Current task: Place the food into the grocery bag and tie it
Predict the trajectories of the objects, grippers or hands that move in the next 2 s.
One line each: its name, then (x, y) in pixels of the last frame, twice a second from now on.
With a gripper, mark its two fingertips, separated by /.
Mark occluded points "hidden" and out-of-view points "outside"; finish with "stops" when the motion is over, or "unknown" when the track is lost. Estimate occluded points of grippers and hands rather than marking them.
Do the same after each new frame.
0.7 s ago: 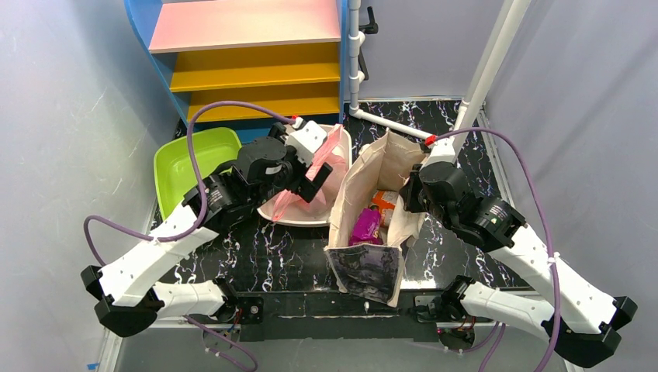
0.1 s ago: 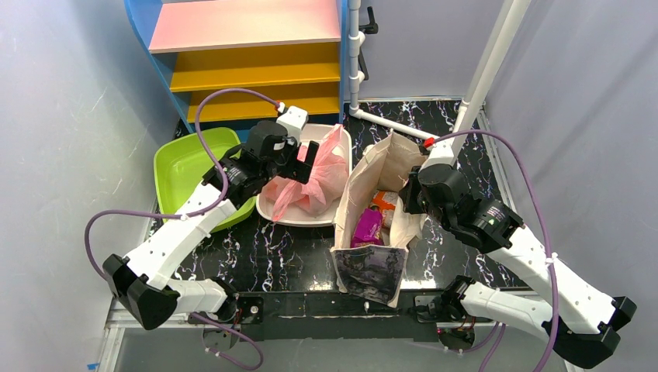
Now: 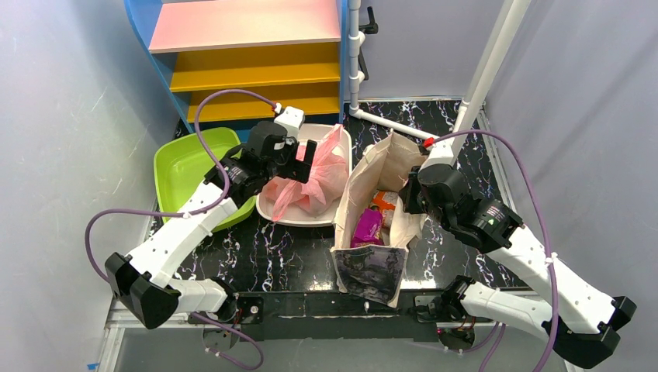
robot's left gripper: (276, 153)/(309, 165) (285, 160)/(317, 170) (291, 166)/(322, 175) (305, 172)/(308, 172) (307, 172)/(309, 173)

